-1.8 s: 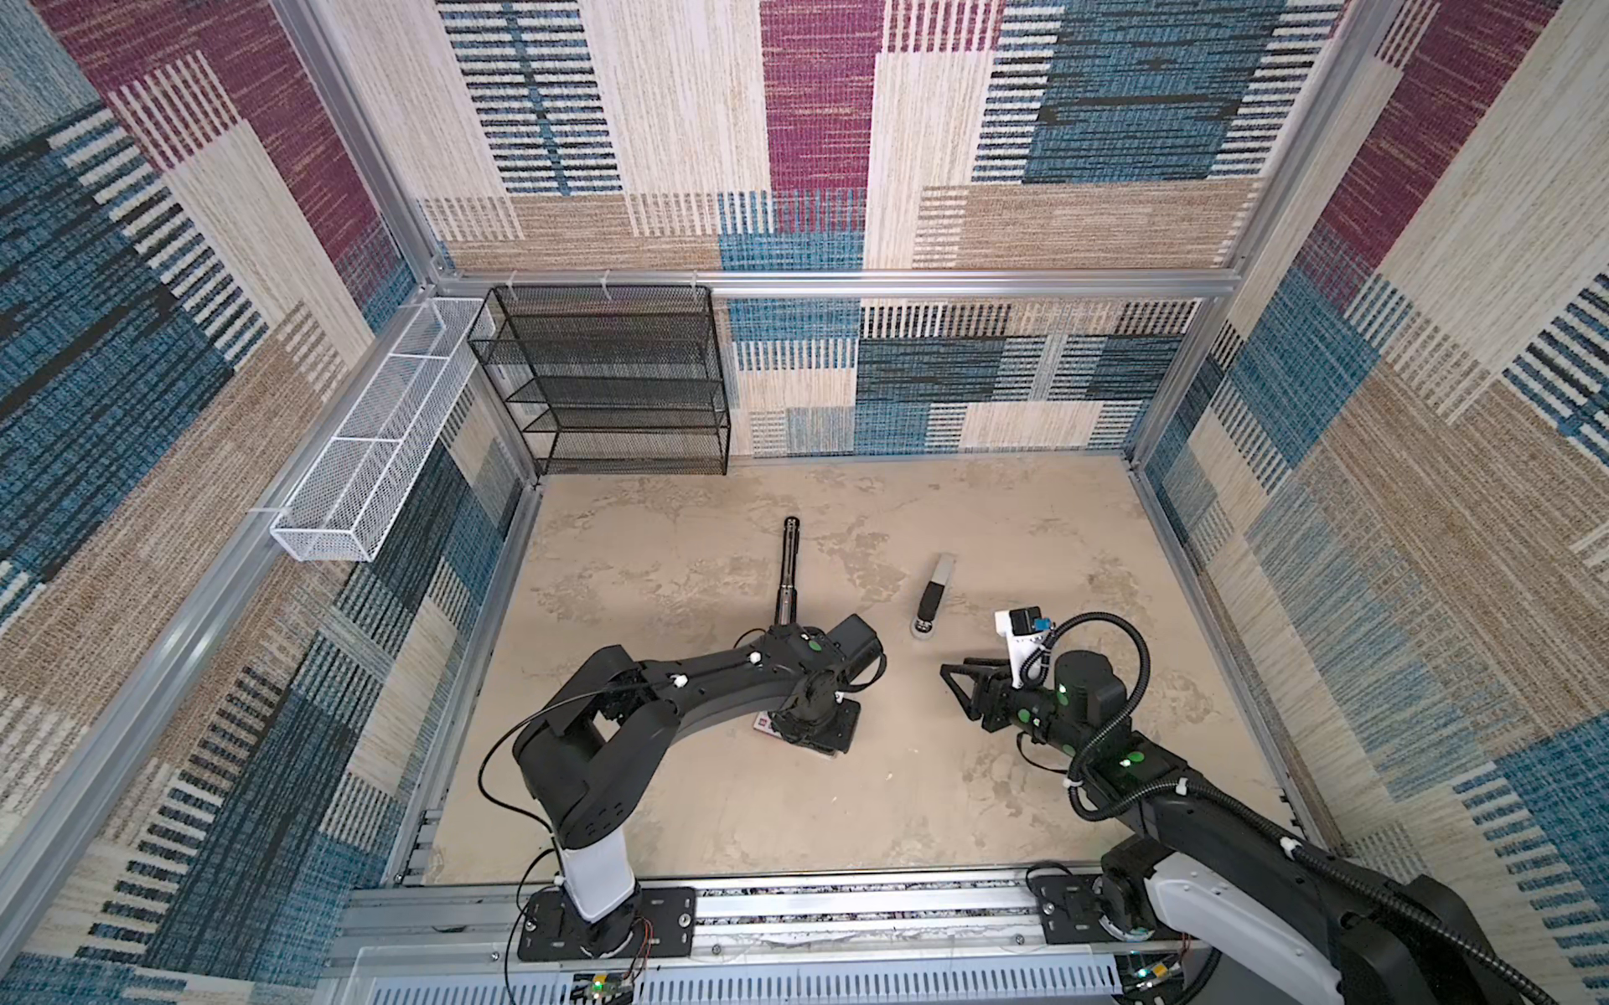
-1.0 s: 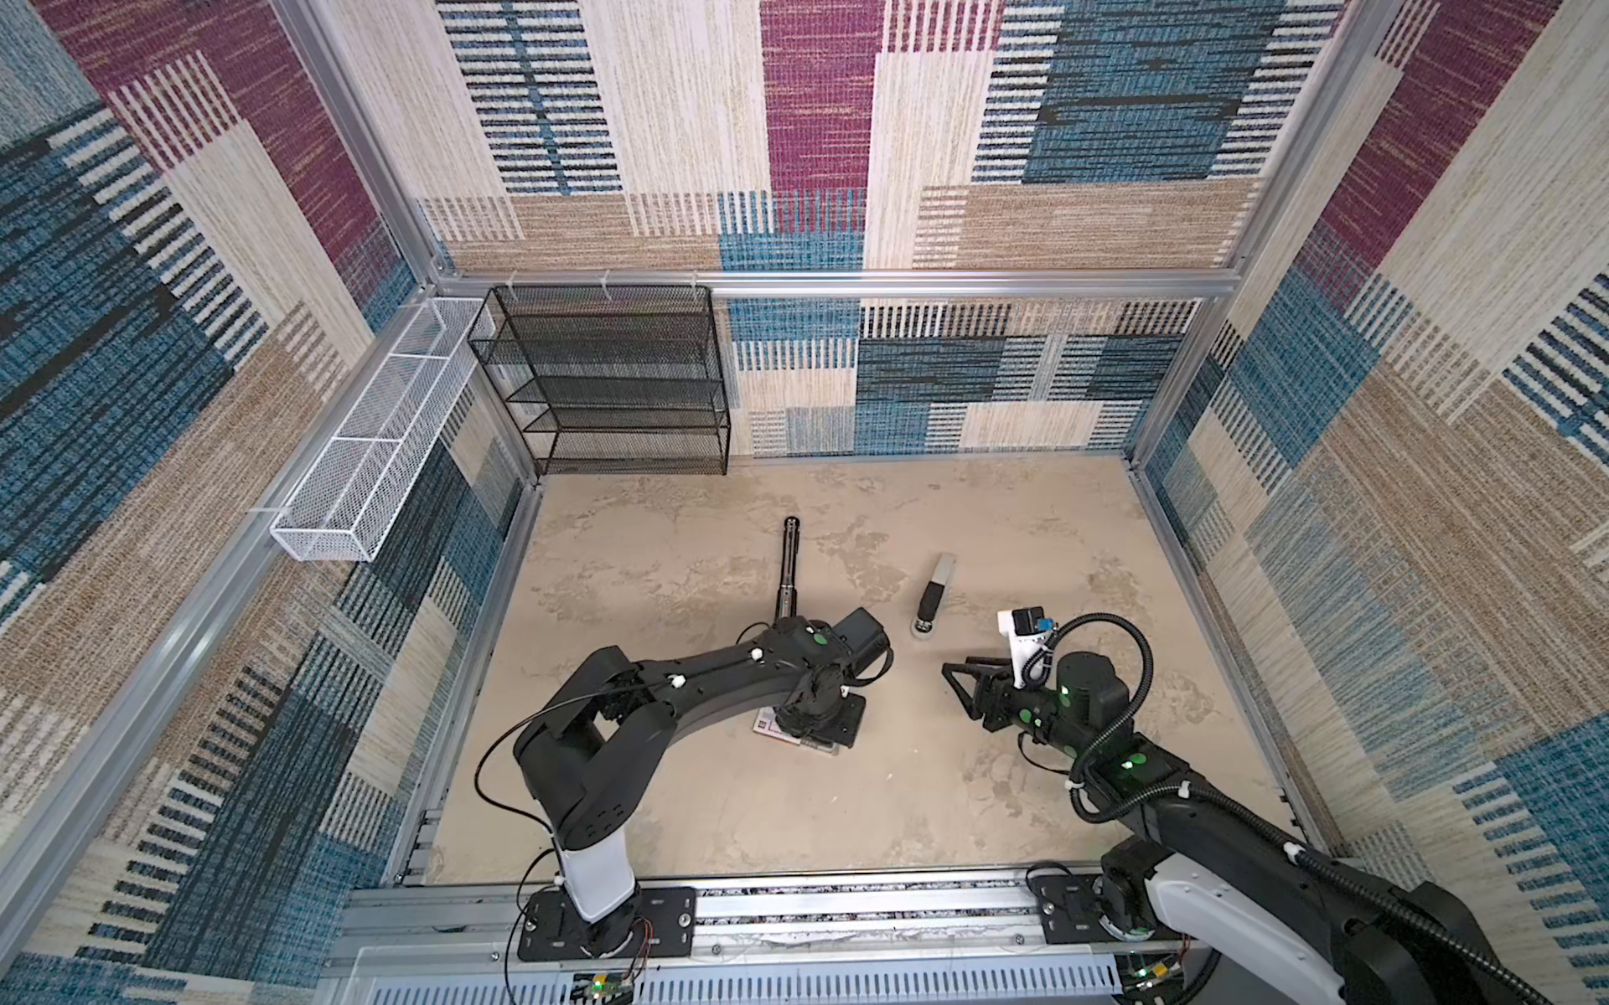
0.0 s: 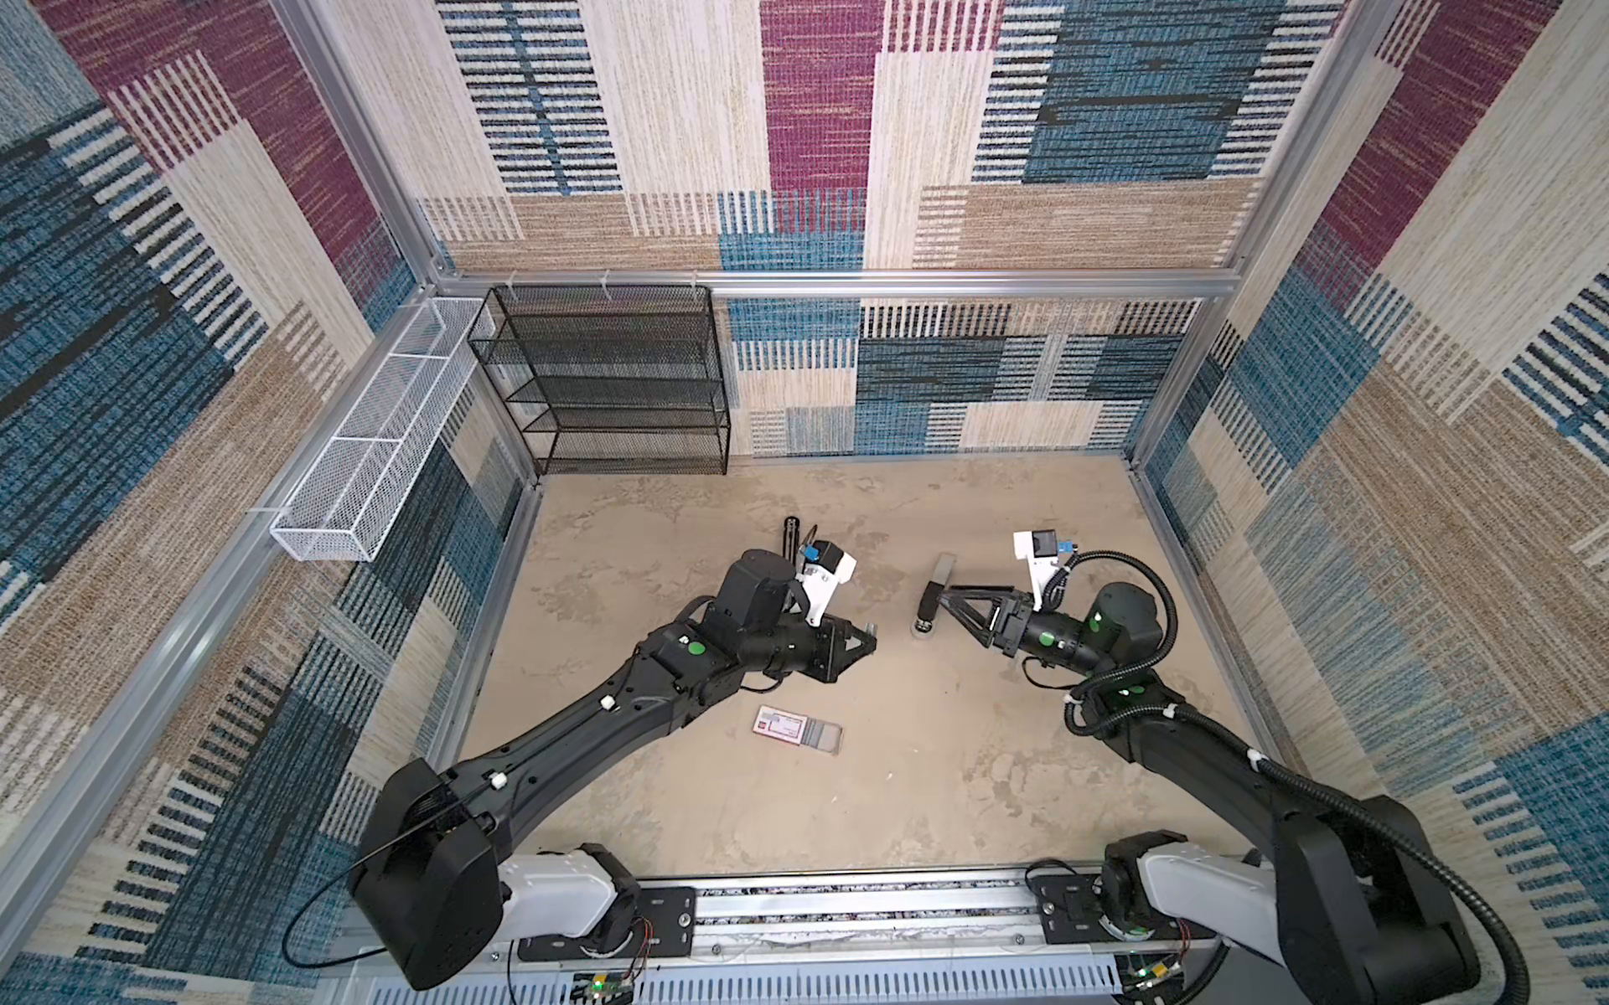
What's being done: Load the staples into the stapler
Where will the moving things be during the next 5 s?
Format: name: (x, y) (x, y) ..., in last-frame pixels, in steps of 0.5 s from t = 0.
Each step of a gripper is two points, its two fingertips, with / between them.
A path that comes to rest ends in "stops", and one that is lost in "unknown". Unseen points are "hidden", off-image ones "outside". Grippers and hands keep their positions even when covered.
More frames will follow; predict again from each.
long black stapler: (787, 595) (787, 595) (787, 595) (787, 595) (787, 595) (787, 595) (787, 595) (787, 595) (787, 596) (789, 598) (851, 609)
silver staple strip: (875, 631) (902, 621) (915, 631) stops
robot's left gripper: (872, 643)/(873, 643) (902, 634)/(903, 634) (916, 645)/(916, 645) (917, 646)/(918, 646) (917, 647)/(918, 647) (918, 645)/(918, 646) (910, 645)/(915, 650) (833, 624)/(854, 627) (760, 624)/(795, 624) (786, 642)/(804, 643) (841, 655)/(860, 656)
robot's right gripper: (940, 597)/(948, 592) (936, 623)/(931, 609) (927, 623)/(917, 608) (919, 633)/(909, 620) (918, 632)/(911, 623) (916, 629)/(913, 624) (915, 623)/(912, 618) (921, 608)/(920, 603) (924, 626)/(923, 621) stops

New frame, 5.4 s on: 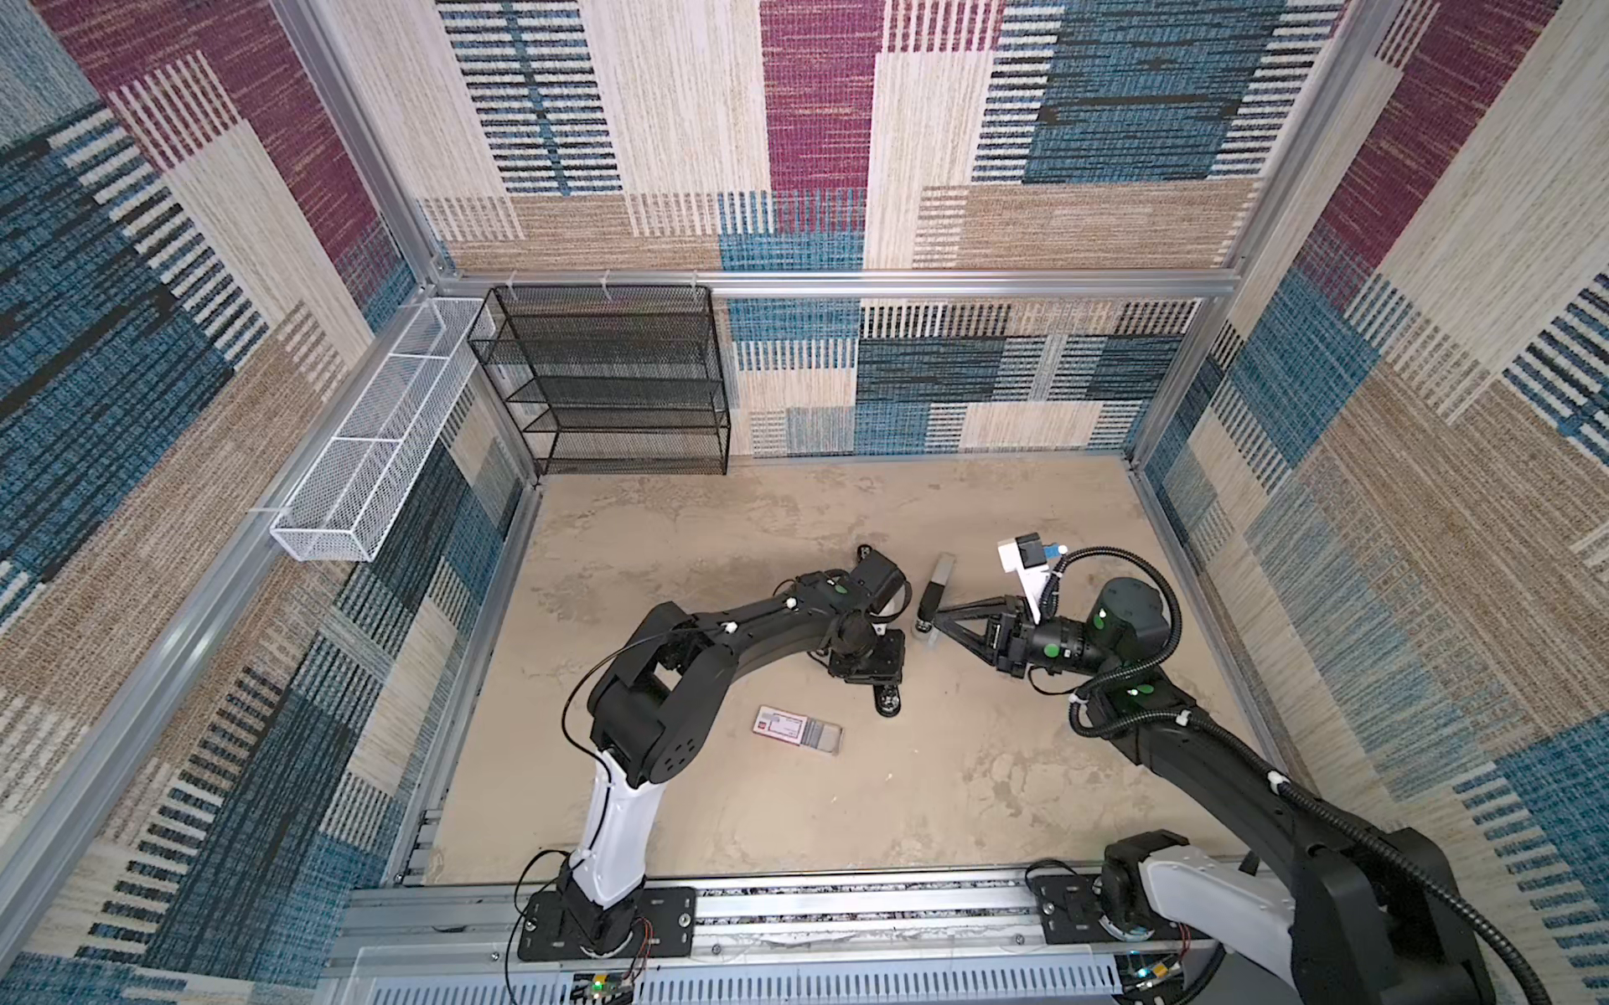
silver staple strip: (933, 633) (948, 593) (960, 731) (960, 731) (960, 731) hidden hidden hidden hidden hidden hidden
robot's left gripper: (882, 683)/(901, 683) (853, 679)/(873, 678) (796, 680)/(818, 677) (817, 685)/(838, 682) (898, 707)/(923, 712) (934, 729)/(956, 738) (941, 729)/(961, 739) (944, 733)/(963, 743) (947, 740)/(949, 741) (935, 712)/(936, 713) (876, 666)/(877, 666)
robot's right gripper: (936, 620)/(937, 616) (949, 578)/(953, 576) (936, 577)/(943, 577) (945, 631)/(970, 635) (1016, 638)/(1050, 661) (1054, 644)/(1086, 672) (1059, 640)/(1092, 667) (1060, 640)/(1093, 667) (1062, 639)/(1095, 666) (1059, 636)/(1092, 661) (987, 610)/(998, 608)

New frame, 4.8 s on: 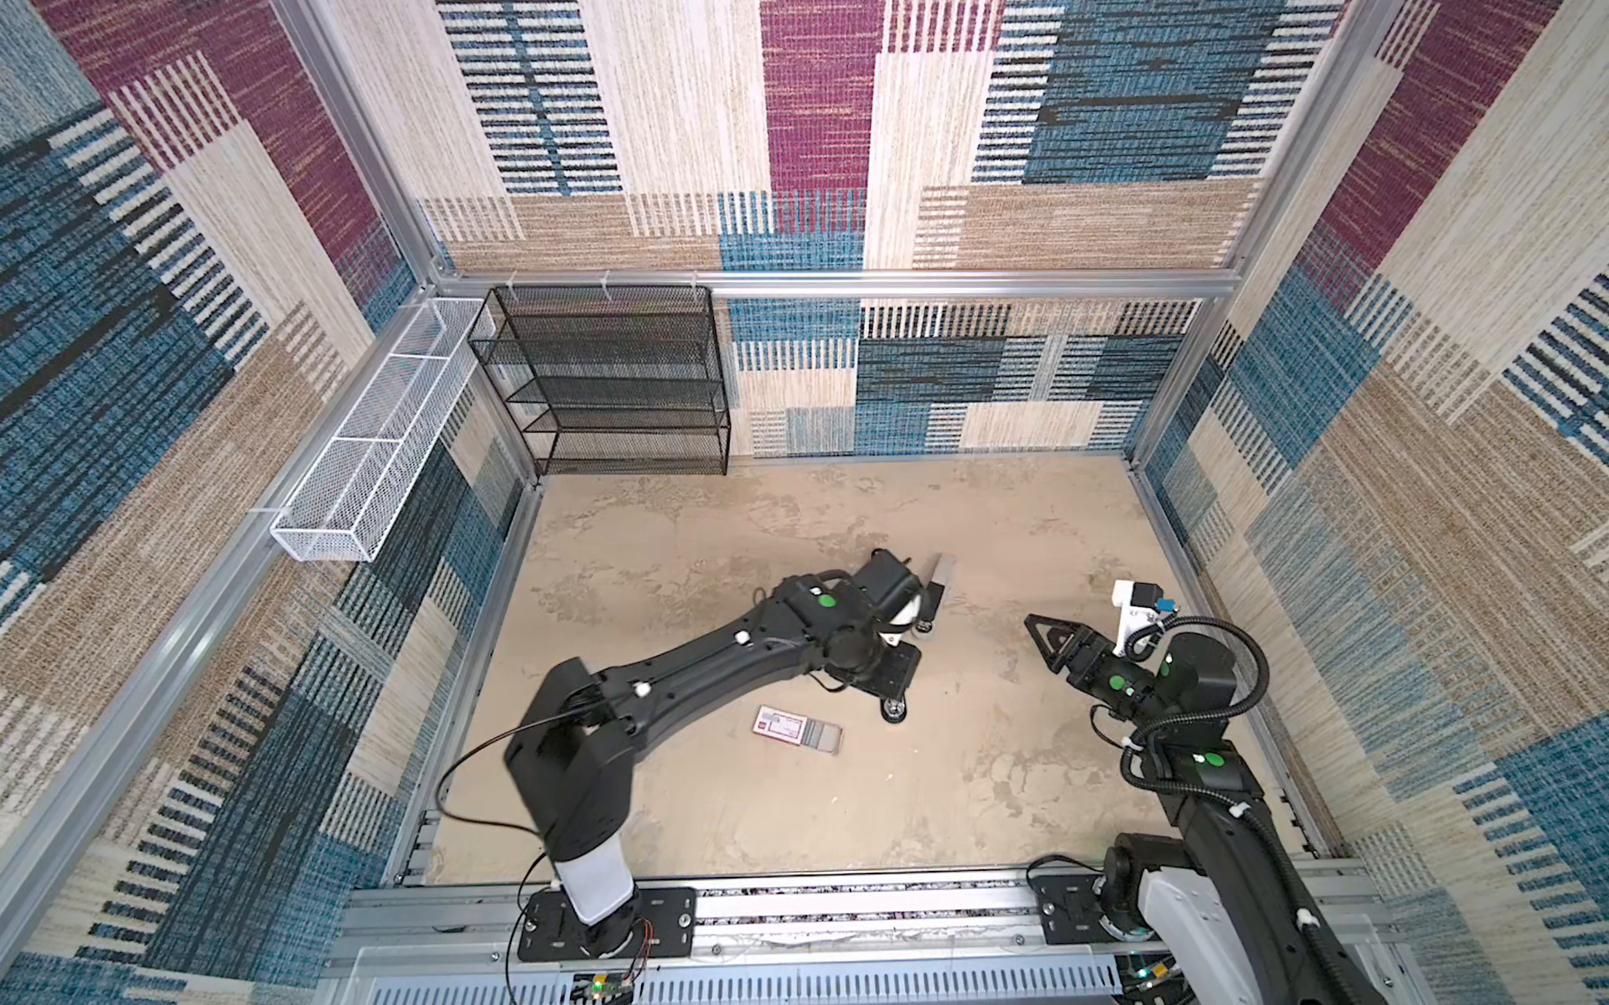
silver staple strip: hidden hidden (897, 627) (902, 629) (905, 631) (905, 631) (901, 617) (898, 605) stops
robot's left gripper: (898, 683)/(899, 684) (877, 648)/(878, 648) (899, 639)/(899, 639) (902, 642)/(903, 642) (905, 644)/(905, 644) (904, 645)/(905, 645) (897, 649)/(902, 652) (843, 654)/(852, 654) (807, 685)/(821, 684) (805, 678)/(821, 677) (809, 671)/(825, 670)
robot's right gripper: (1027, 619)/(1047, 631) (954, 613)/(955, 603) (927, 624)/(917, 607) (915, 623)/(903, 607) (906, 622)/(898, 611) (902, 621)/(898, 615) (904, 620)/(901, 615) (889, 567)/(890, 563) (889, 575)/(897, 576) stops

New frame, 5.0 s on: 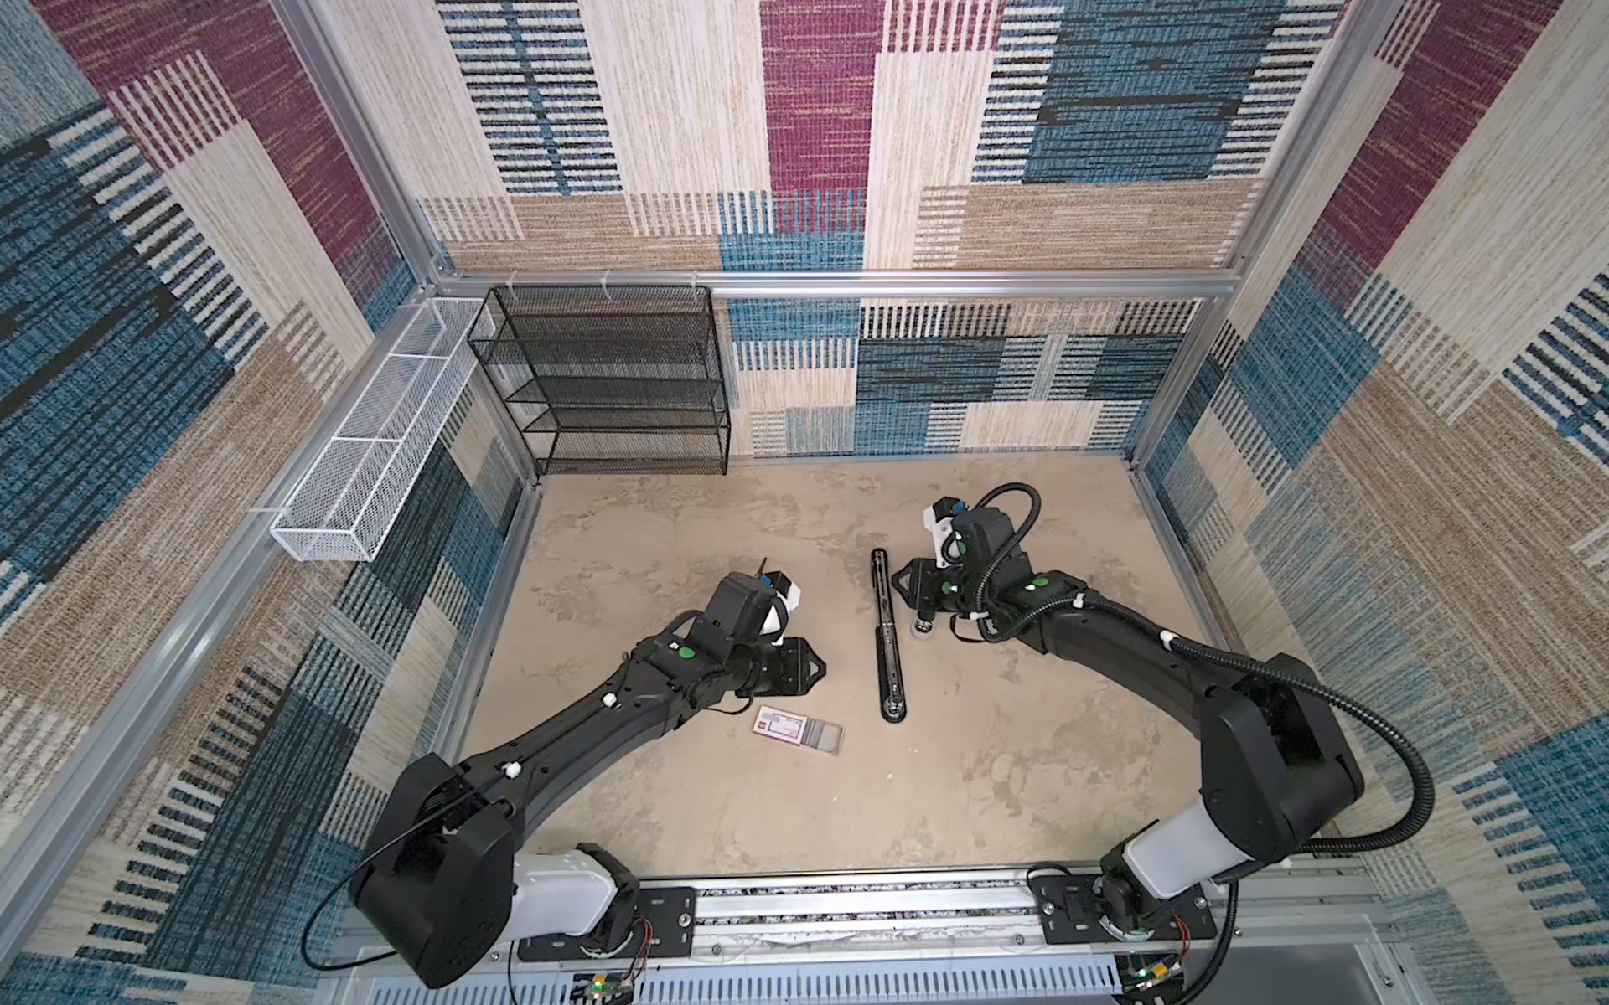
robot's left gripper: (809, 671)/(825, 670) (809, 659)/(825, 659) (852, 618)/(866, 617) (886, 602)/(901, 602) (885, 593)/(899, 596) (887, 579)/(899, 590) (885, 582)/(894, 597) (879, 589)/(887, 602) (881, 588)/(882, 589) (856, 575)/(856, 576) (843, 573)/(856, 583)
robot's right gripper: (892, 580)/(909, 581) (896, 580)/(913, 582) (941, 603)/(954, 606) (960, 626)/(974, 630) stops

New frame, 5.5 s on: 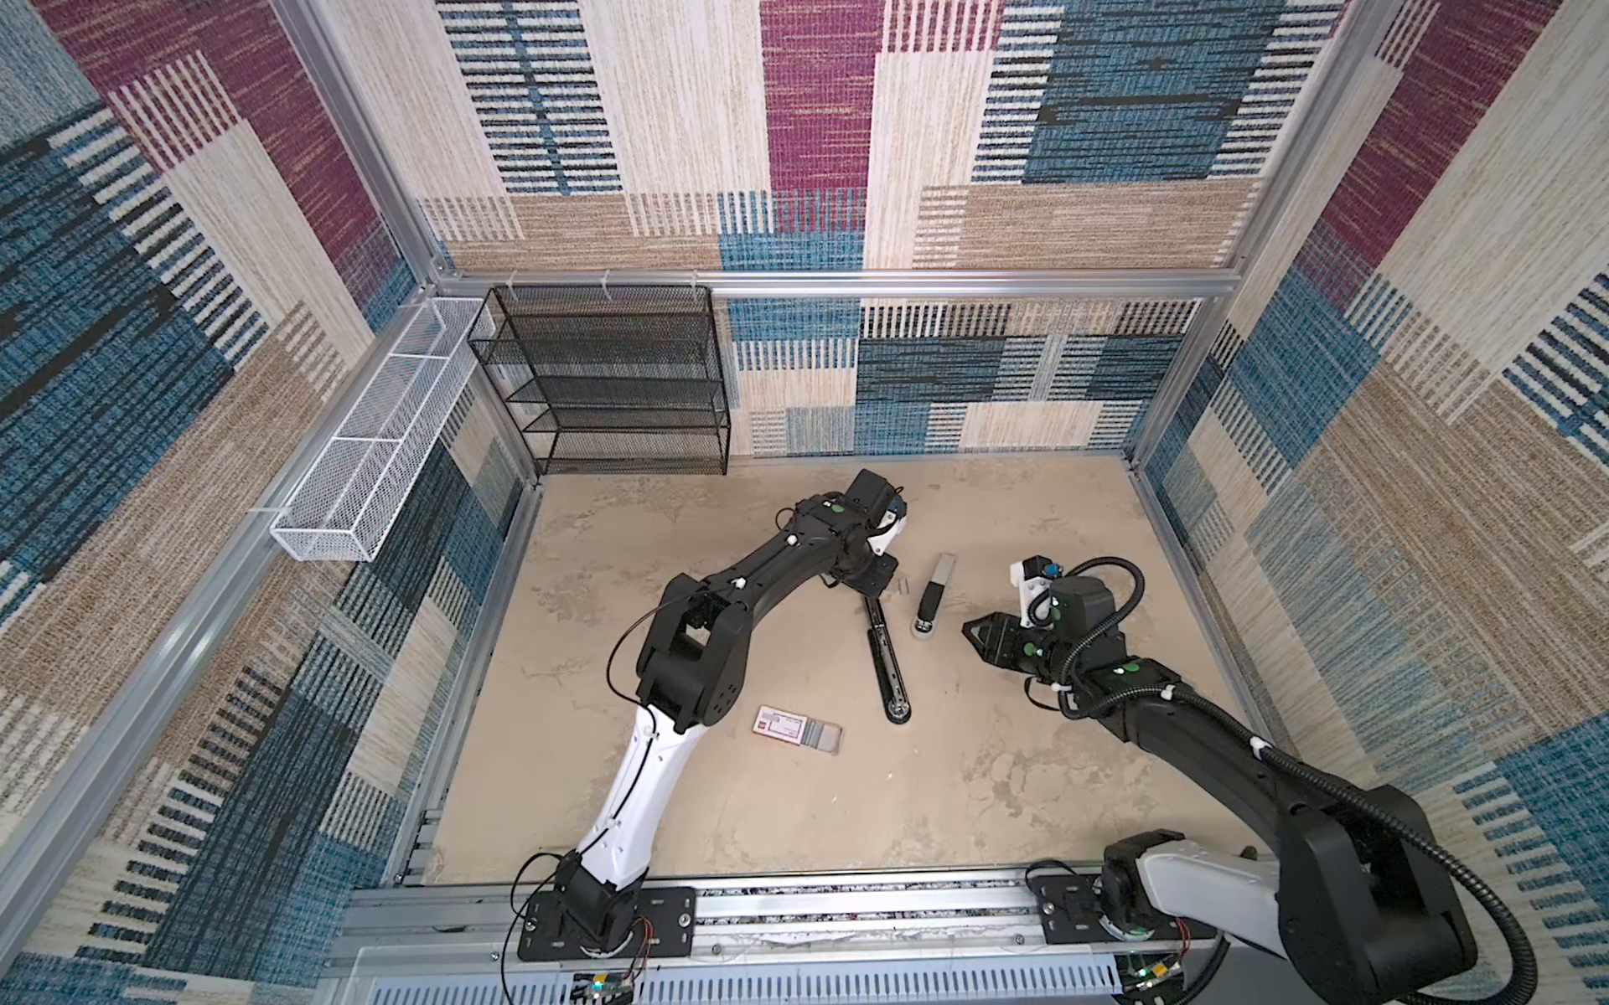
robot's left gripper: (865, 577)/(881, 586) (865, 580)/(865, 580) (861, 595)/(862, 595) (849, 606)/(858, 611) (856, 602)/(858, 603) (848, 583)/(848, 584) (845, 591)/(860, 598) (840, 586)/(840, 587) (821, 579)/(822, 580) (778, 604)/(779, 605) (793, 584)/(814, 591)

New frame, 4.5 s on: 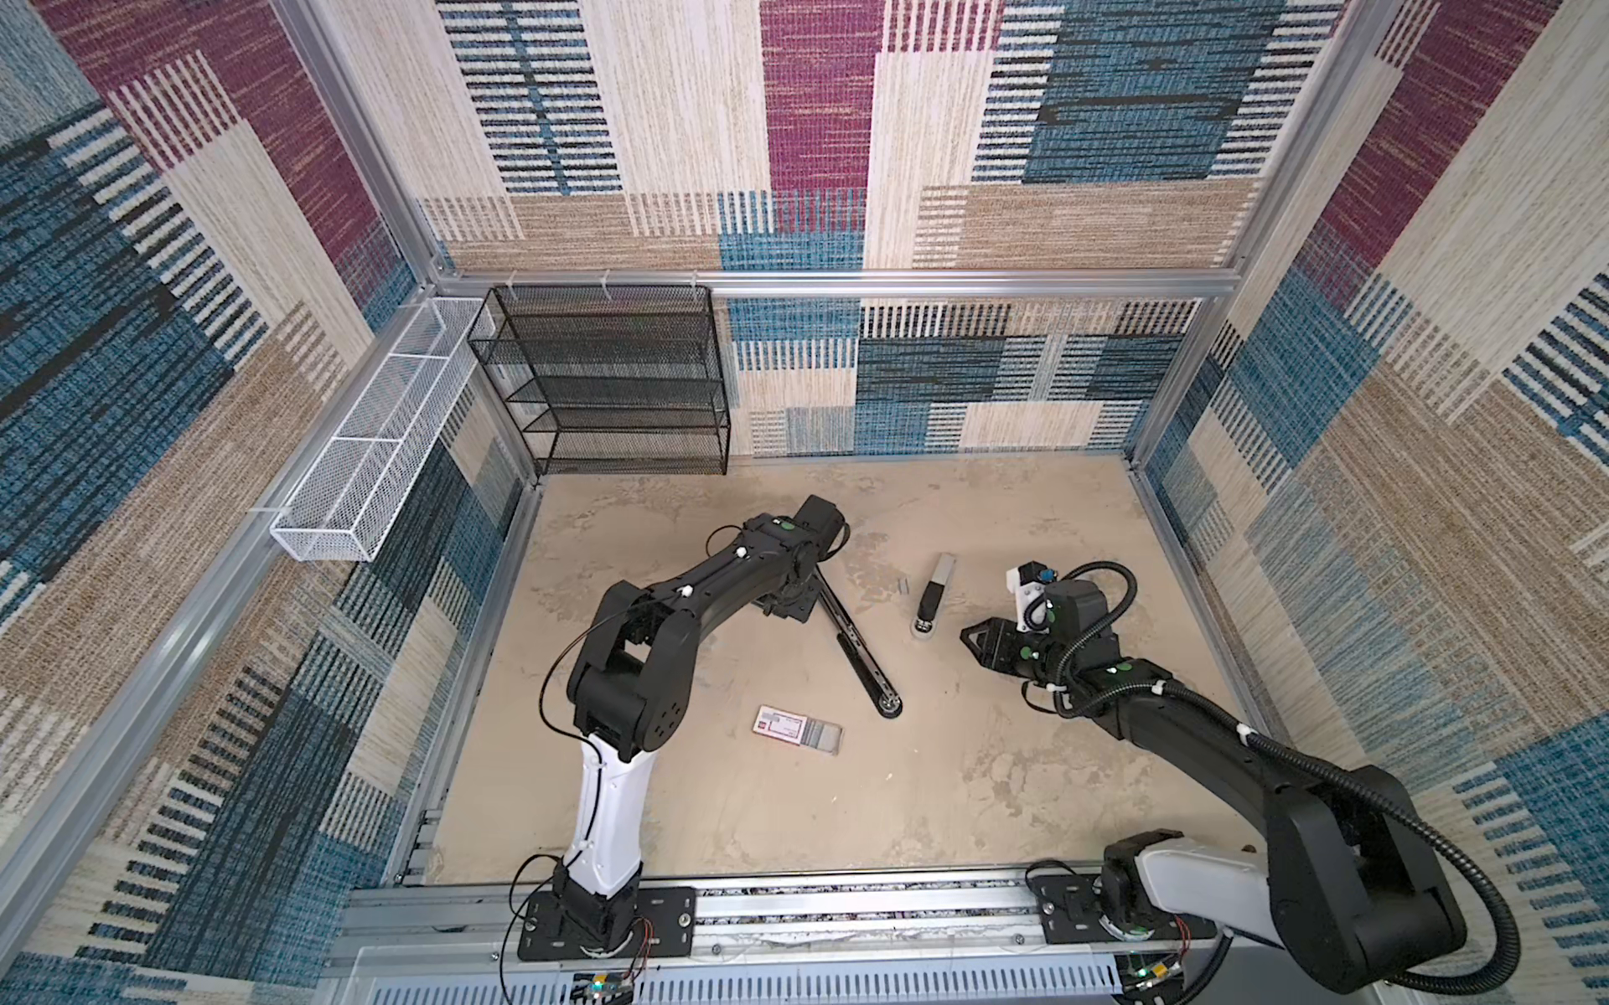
robot's left gripper: (778, 604)/(779, 605) (793, 584)/(814, 591) stops

